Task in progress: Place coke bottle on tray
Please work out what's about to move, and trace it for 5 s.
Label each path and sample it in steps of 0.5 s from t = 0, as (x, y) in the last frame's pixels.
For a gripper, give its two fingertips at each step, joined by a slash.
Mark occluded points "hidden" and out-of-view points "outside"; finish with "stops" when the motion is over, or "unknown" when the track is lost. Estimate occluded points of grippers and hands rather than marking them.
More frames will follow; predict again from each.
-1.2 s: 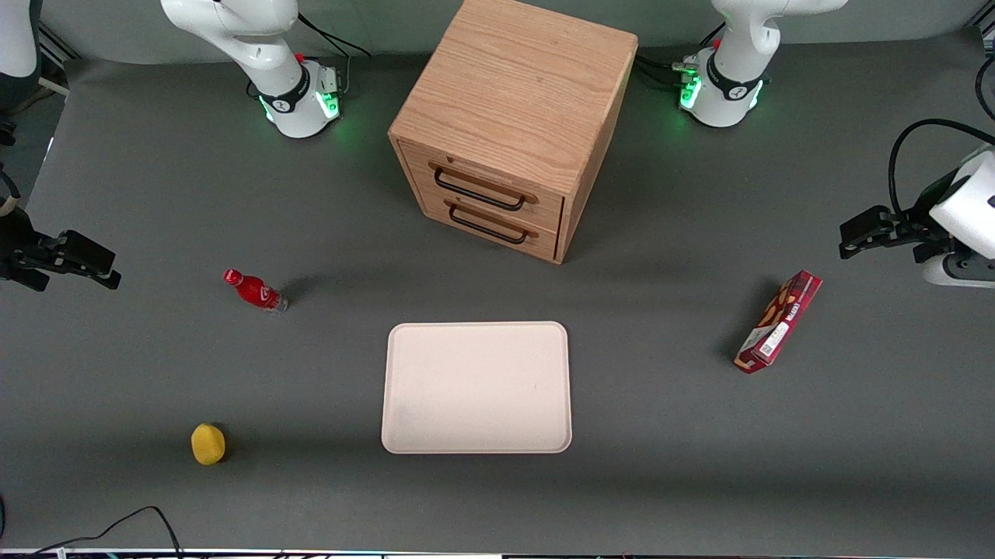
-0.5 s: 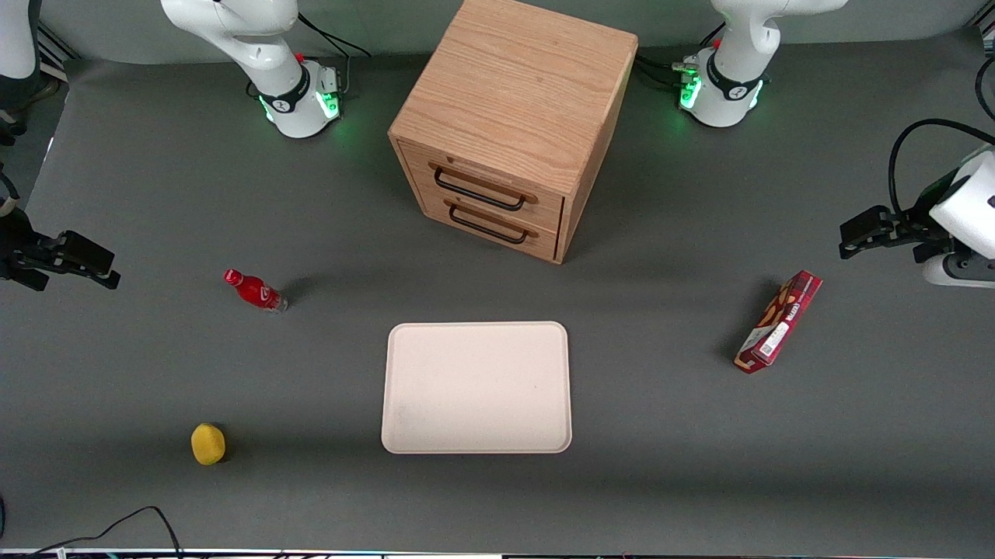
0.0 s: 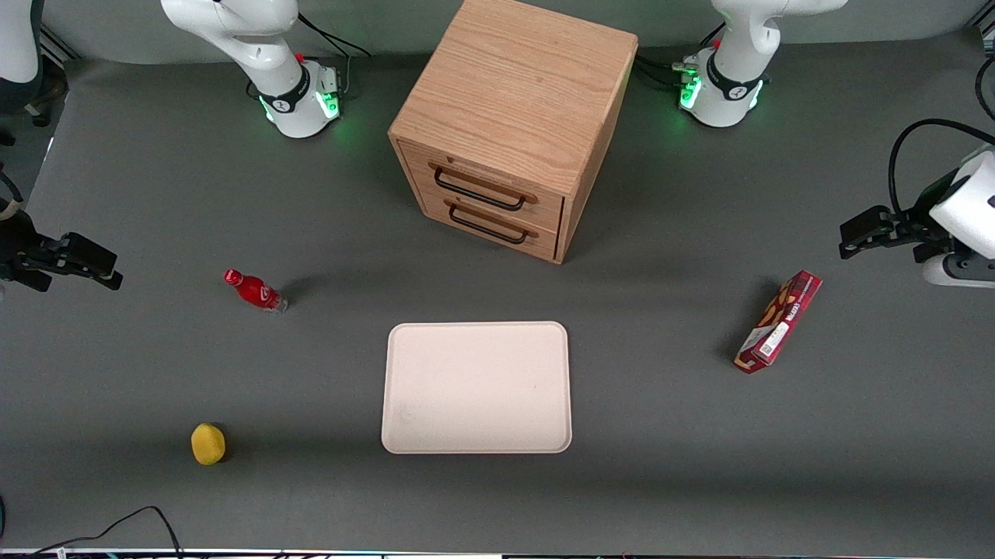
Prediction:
red coke bottle: (257, 290) (257, 290) (257, 290) (257, 290) (257, 290) (257, 290) (259, 290) (263, 292) (279, 314) (321, 353) (378, 386)
gripper: (52, 286)/(118, 285) (55, 287)/(120, 286) (93, 300)/(152, 298) (181, 324)/(227, 323) (209, 307)/(247, 305) (221, 291)/(252, 289) (230, 286)/(250, 285) (233, 284)/(246, 284) (242, 307)/(257, 306) (294, 353)/(309, 352) (355, 387)/(371, 387)

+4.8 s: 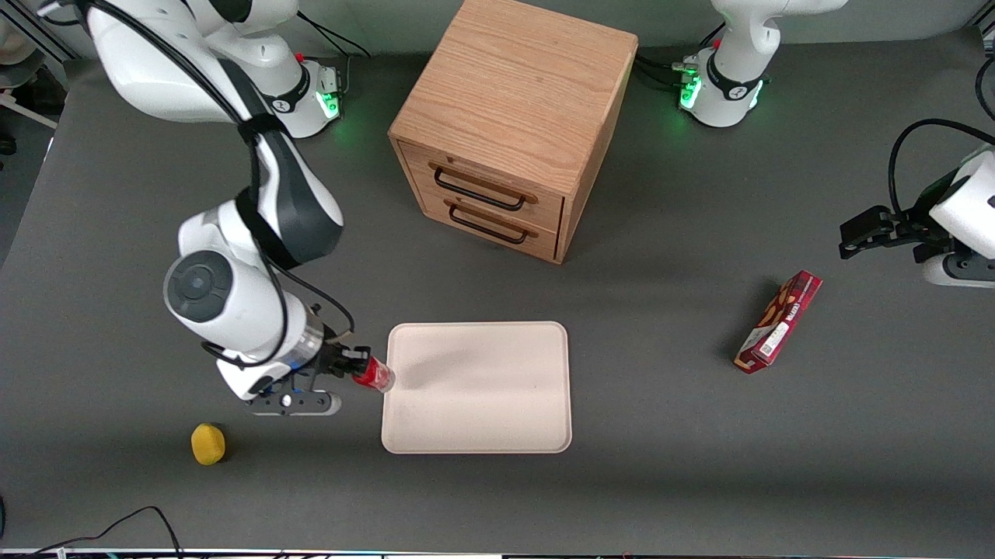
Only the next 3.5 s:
red coke bottle: (370, 373) (392, 408) (401, 414) stops
gripper: (343, 371)/(358, 371) (370, 406)/(385, 407) (387, 410)/(402, 411) (364, 412)/(406, 414) (257, 395)/(314, 397) (164, 350)/(223, 354) (66, 297)/(128, 301) (27, 253)/(91, 256)

